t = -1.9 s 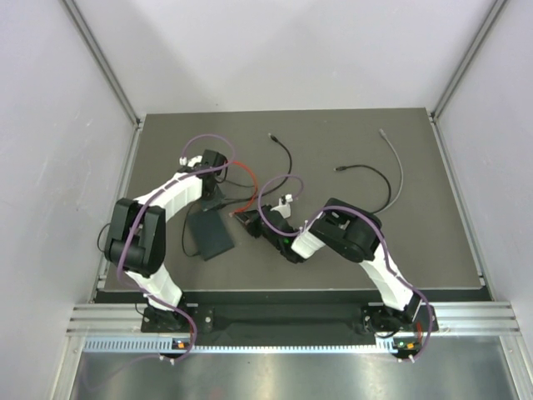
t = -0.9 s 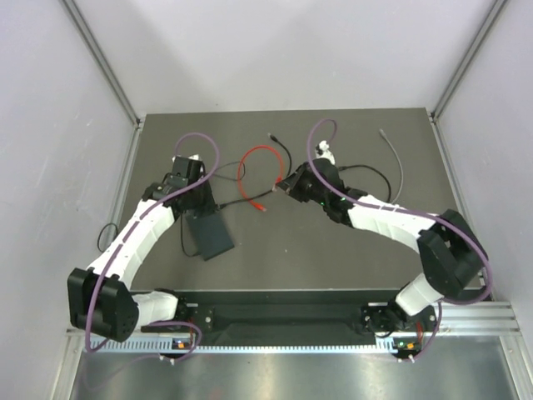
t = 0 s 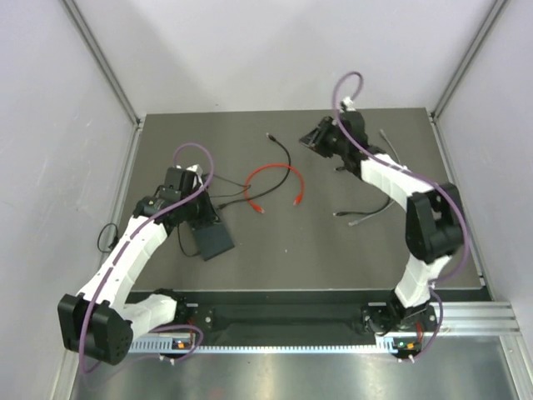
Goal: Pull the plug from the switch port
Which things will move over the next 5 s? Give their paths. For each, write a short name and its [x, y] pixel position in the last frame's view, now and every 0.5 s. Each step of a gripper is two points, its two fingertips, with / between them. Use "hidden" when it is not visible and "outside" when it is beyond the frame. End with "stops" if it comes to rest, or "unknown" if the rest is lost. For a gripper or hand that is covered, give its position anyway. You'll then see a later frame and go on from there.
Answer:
red ethernet cable: [273, 185] [273, 185] [273, 185] [273, 185] [273, 183] [269, 176] [257, 160] [255, 121] [319, 146] [358, 178] [361, 192]
black ethernet cable: [264, 175] [264, 175] [264, 175] [264, 175] [263, 175] [260, 173] [254, 171] [248, 170] stops
robot's left gripper: [220, 221]/[220, 221] [225, 223]/[225, 223] [225, 225]/[225, 225] [225, 227]/[225, 227] [226, 228]/[226, 228] [225, 227]/[225, 227] [223, 227]/[223, 227] [223, 227]/[223, 227] [225, 231]/[225, 231] stops
robot's right gripper: [300, 142]/[305, 145] [297, 171]/[304, 170] [295, 170]/[298, 169] [292, 170]/[297, 169] [292, 171]/[294, 171] [294, 172]/[294, 172] [277, 156]/[277, 156] [275, 135]/[275, 135] [354, 155]/[354, 155] [379, 201]/[379, 201] [375, 192]/[385, 210]

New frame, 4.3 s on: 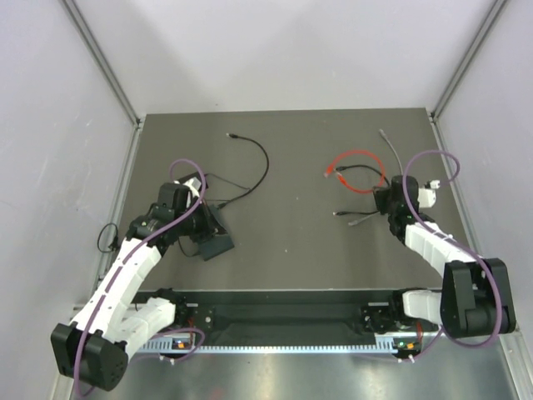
red ethernet cable: [356, 171] [361, 192] stops
robot's left gripper: [226, 232]/[226, 232] [227, 232]/[227, 232] [213, 226]/[213, 226] [202, 225]/[202, 225] [203, 223]/[203, 223] [203, 224]/[203, 224] [204, 226]/[204, 226] stops
robot's right gripper: [376, 189]/[376, 189] [375, 197]/[380, 213] [341, 168]/[363, 181] [266, 188]/[274, 190] [228, 199]/[232, 201] [229, 211]/[235, 211] [228, 213]/[230, 213] [222, 212]/[225, 214] [219, 206]/[223, 209] stops

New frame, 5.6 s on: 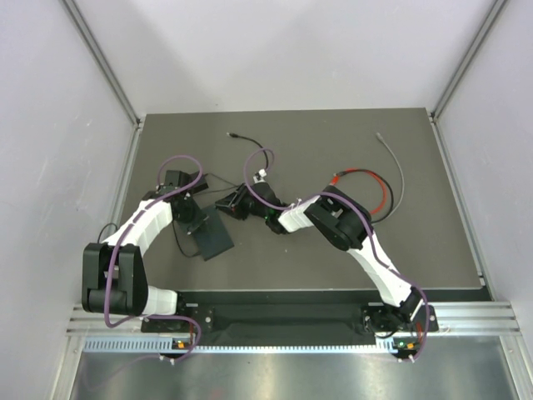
black ethernet cable: [248, 170] [247, 168] [247, 168] [246, 168] [246, 168] [246, 169] [250, 169] [254, 169] [257, 169] [264, 167] [290, 166]
dark network switch: [210, 233] [209, 233] [209, 233] [209, 233] [208, 233] [209, 232] [214, 230] [218, 228] stops
robot's right gripper: [216, 205]/[218, 208] [216, 206]/[216, 206] [216, 204]/[218, 207] [214, 206]/[216, 209] [213, 207]/[214, 208] [215, 205]/[215, 205] [225, 203]/[226, 204] [227, 204]/[227, 204] [228, 203]/[228, 203] [241, 197]/[241, 198] [261, 202]/[261, 202]

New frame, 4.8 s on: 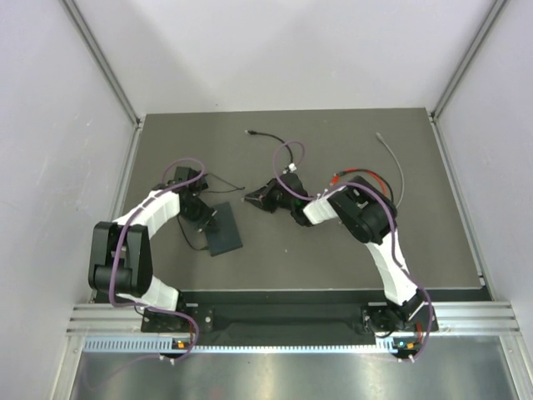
black ethernet cable: [271, 165] [320, 167] [368, 186] [373, 192] stops
dark network switch: [221, 228] [221, 228] [221, 228] [221, 228] [221, 228] [221, 228] [228, 222] [240, 211] [251, 203] stops
thin black power cord: [207, 206] [207, 206] [207, 206] [207, 206] [207, 206] [207, 206] [209, 204] [213, 200] [221, 197] stops
robot's left gripper: [216, 228]/[216, 228] [219, 220]/[219, 220] [222, 219]/[222, 219] [221, 225]/[221, 225] [200, 227]/[200, 227] [182, 220]/[182, 220] [186, 223]/[186, 223] [199, 229]/[199, 229] [224, 234]/[230, 230] [239, 217]/[245, 216] [242, 219]/[248, 219]
robot's right gripper: [247, 198]/[247, 199] [298, 194]/[298, 194] [348, 217]/[349, 217] [355, 223]/[370, 228] [289, 225]/[303, 220] [211, 231]/[215, 229] [198, 252]/[201, 250] [224, 235]/[228, 234] [251, 207]/[264, 204] [273, 193]/[285, 190] [275, 201]/[287, 198]

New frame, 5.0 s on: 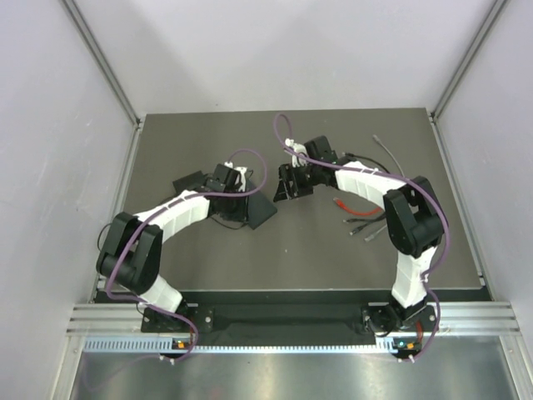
thin black power cord: [222, 198] [222, 198] [222, 198] [222, 199] [222, 201] [223, 205] [224, 208] [224, 209] stops
robot's left gripper: [242, 219]/[248, 219] [240, 225]/[247, 226] [242, 226]/[246, 226] [243, 224]/[248, 225] [244, 228]/[247, 229] [249, 230]/[251, 230] [252, 231]/[253, 231] [253, 232]/[254, 232] [253, 229]/[254, 229] [257, 232]/[259, 233] [254, 221]/[260, 221]
robot's right gripper: [275, 201]/[287, 198] [269, 212]/[286, 202] [270, 218]/[287, 207] [270, 221]/[287, 212] [271, 222]/[286, 214] [266, 237]/[266, 237] [256, 228]/[256, 228] [256, 229]/[256, 229] [257, 223]/[257, 223] [264, 227]/[264, 227] [269, 228]/[281, 228]

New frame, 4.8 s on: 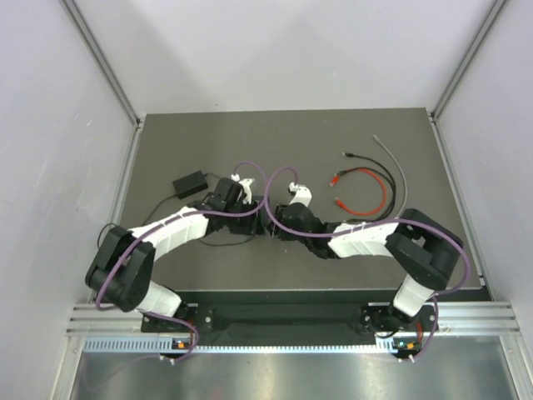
dark network switch: [244, 210] [244, 210] [244, 210] [244, 210] [241, 214] [234, 230] [233, 237] [242, 231] [247, 227] stops
thin black power cord: [223, 212] [223, 213] [222, 213] [222, 213] [222, 215] [223, 222] [226, 226] [233, 225] [238, 223] stops
robot's left gripper: [253, 231]/[264, 232] [254, 208]/[258, 207] [257, 212]/[258, 212] [261, 211]/[261, 211] [265, 209]/[265, 209] [269, 211]/[269, 211] [263, 214]/[263, 214] [248, 213]/[256, 213] [248, 227]/[257, 230] [254, 221]/[263, 224] [258, 221]/[267, 224]
robot's right gripper: [269, 226]/[277, 226] [258, 237]/[269, 236] [254, 234]/[260, 235] [254, 230]/[257, 231] [253, 232]/[253, 232] [254, 239]/[254, 239] [256, 249]/[256, 249] [268, 236]/[268, 236] [274, 232]/[274, 232] stops

